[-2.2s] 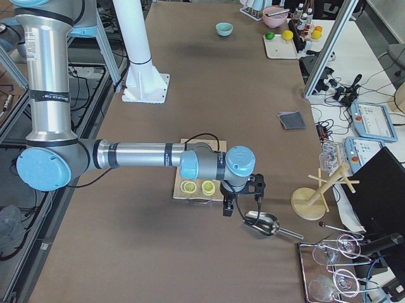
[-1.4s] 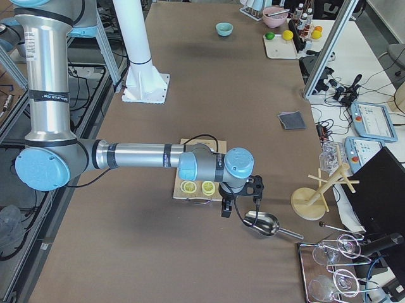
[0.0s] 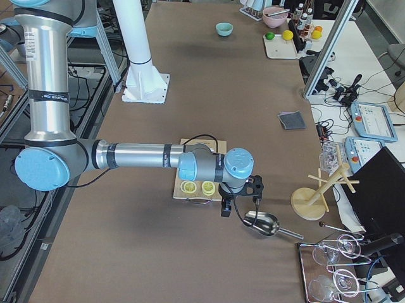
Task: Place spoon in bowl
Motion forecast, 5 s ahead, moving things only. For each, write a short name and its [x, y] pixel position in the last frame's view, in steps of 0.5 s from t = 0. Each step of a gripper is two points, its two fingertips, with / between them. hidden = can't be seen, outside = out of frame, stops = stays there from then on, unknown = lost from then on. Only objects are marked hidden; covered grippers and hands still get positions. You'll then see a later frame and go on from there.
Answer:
light green bowl: [224, 29] [224, 29] [224, 29] [224, 29] [224, 29] [224, 29] [224, 29] [224, 29] [224, 30] [230, 40] [237, 51]
robot's left gripper: outside/[231, 3] outside/[231, 3] outside/[231, 3] [232, 0]/[232, 5] [236, 10]/[233, 15] [233, 18]/[229, 22] [229, 24]/[225, 28] [226, 27]/[224, 29] [225, 29]/[224, 29] [235, 28]/[235, 28] [244, 38]/[244, 38]
robot's right gripper: [226, 189]/[224, 211] [225, 188]/[224, 210] [226, 187]/[224, 209] [227, 186]/[226, 208] [228, 185]/[227, 207] [228, 185]/[227, 207] [228, 185]/[227, 207] [228, 185]/[227, 206] [230, 183]/[229, 205] [240, 180]/[240, 202] [243, 173]/[242, 194]

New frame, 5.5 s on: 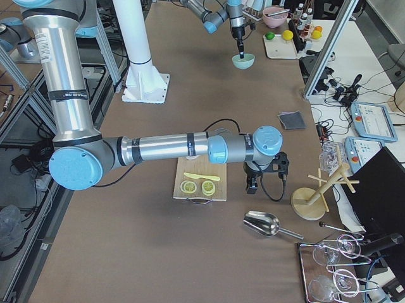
light green bowl: [243, 61] [233, 75] [226, 85] stops
white spoon: [198, 154] [198, 154] [198, 154] [198, 154] [198, 154] [198, 154] [198, 154] [198, 154] [198, 154] [198, 155] [207, 133]
robot's left gripper: [239, 64]/[239, 64] [227, 81]/[227, 81] [225, 81]/[225, 81] [225, 79]/[224, 80] [227, 69]/[226, 74] [232, 50]/[230, 56] [234, 46]/[232, 52] stops
robot's right gripper: [248, 167]/[249, 188] [245, 170]/[245, 191] [244, 169]/[244, 190] [244, 168]/[244, 188] [243, 156]/[244, 176] [225, 133]/[229, 150] [213, 137]/[220, 151] [206, 143]/[214, 156] [203, 148]/[209, 159] [204, 152]/[207, 156] [205, 146]/[207, 148]

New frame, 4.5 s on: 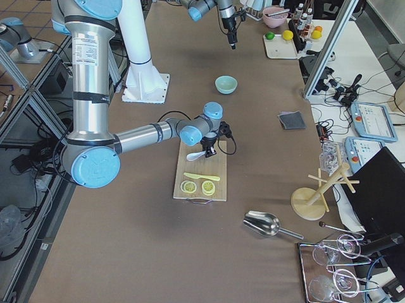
white spoon: [198, 155] [208, 132] [218, 109] [224, 94] [227, 86] [229, 78] [226, 80] [225, 82] [230, 85] stops
robot's left gripper: [234, 45]/[233, 51] [234, 45]/[233, 51] [238, 38]/[236, 44] [245, 17]/[241, 23] [246, 9]/[243, 15] stops
robot's right gripper: [204, 152]/[206, 155] [206, 145]/[207, 147] [223, 113]/[224, 115] [236, 85]/[236, 87] [241, 79]/[241, 81] [235, 77]/[235, 79] [230, 79]/[231, 81] [230, 79]/[230, 81] [232, 78]/[233, 80] [235, 72]/[237, 81] [244, 82]/[247, 96]

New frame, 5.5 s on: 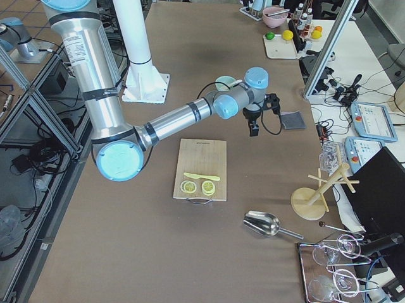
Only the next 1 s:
robot's left gripper: [250, 6]/[247, 13] outside/[244, 6] outside/[238, 2]
robot's right gripper: [247, 121]/[252, 137] [238, 163]/[243, 183] [228, 175]/[230, 196]

